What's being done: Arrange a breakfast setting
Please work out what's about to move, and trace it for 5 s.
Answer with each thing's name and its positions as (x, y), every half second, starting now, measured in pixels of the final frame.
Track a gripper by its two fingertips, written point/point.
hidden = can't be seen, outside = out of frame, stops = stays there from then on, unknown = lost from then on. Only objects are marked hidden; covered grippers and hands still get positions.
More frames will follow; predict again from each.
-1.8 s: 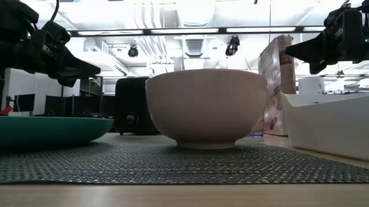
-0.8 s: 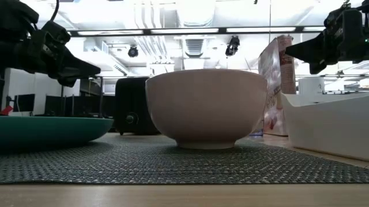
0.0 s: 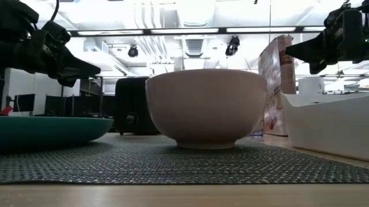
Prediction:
robot's left gripper: (99, 72)/(99, 72) (102, 56)/(102, 56) (100, 29)/(100, 29) (101, 5)/(101, 5) (131, 12)/(131, 12) (145, 11)/(145, 11) (166, 14)/(166, 14) (205, 10)/(205, 10) (237, 18)/(237, 18) (245, 27)/(245, 27) (263, 33)/(263, 33)
robot's right gripper: (288, 54)/(287, 55) (288, 54)/(287, 55) (286, 58)/(286, 59) (279, 39)/(279, 40) (260, 13)/(260, 14) (260, 10)/(260, 11) outside (308, 33)/(309, 34) outside outside outside

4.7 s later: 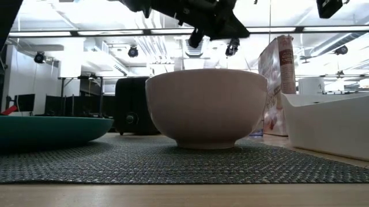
pink strawberry yogurt cereal bag: (276, 86) (276, 86) (276, 86) (276, 86) (276, 86) (276, 86) (276, 86) (276, 86) (277, 86) (274, 87) (269, 88)
robot's left gripper: (247, 35)/(247, 35) (264, 47)/(264, 47) (273, 57)/(279, 57) (264, 45)/(283, 40) (269, 43)/(287, 35) (267, 51)/(286, 45) (269, 50)/(288, 43) (275, 61)/(294, 59) (280, 64)/(300, 60) (268, 69)/(286, 66) (263, 70)/(279, 69)

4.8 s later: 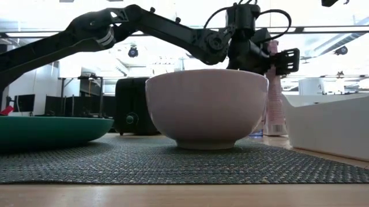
pink strawberry yogurt cereal bag: (270, 88) (268, 89) (274, 86) (272, 59) (251, 7) (222, 1) (181, 8) (138, 18) (114, 31) (117, 50) (120, 68)
robot's left gripper: (263, 69)/(281, 68) (266, 71)/(275, 70) (272, 65)/(272, 65) (265, 20)/(265, 20) outside outside outside outside (122, 0)/(122, 0) (127, 26)/(127, 26) (133, 32)/(133, 32)

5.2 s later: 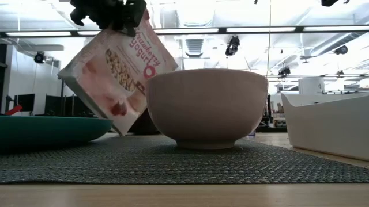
pink strawberry yogurt cereal bag: (119, 71) (116, 71) (116, 69) (117, 59) (116, 10) (102, 0) (102, 2) (117, 3) (110, 12) (112, 18) (121, 16)
robot's left gripper: (134, 35)/(134, 35) (124, 52)/(131, 53) (105, 74)/(113, 76) (113, 56)/(113, 56) outside outside outside outside outside outside outside

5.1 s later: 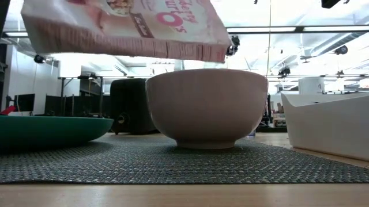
pink strawberry yogurt cereal bag: (123, 16) (120, 9) (117, 3) (120, 0) (127, 0) (134, 0) (137, 0) (139, 0) (141, 0) (142, 0) (145, 0)

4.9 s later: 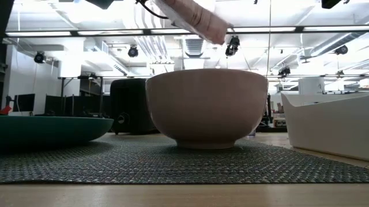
pink strawberry yogurt cereal bag: (144, 0) (147, 0) (147, 0) (150, 0) (153, 0) (147, 0) (145, 0) (141, 0) (134, 0) (128, 0) (124, 0)

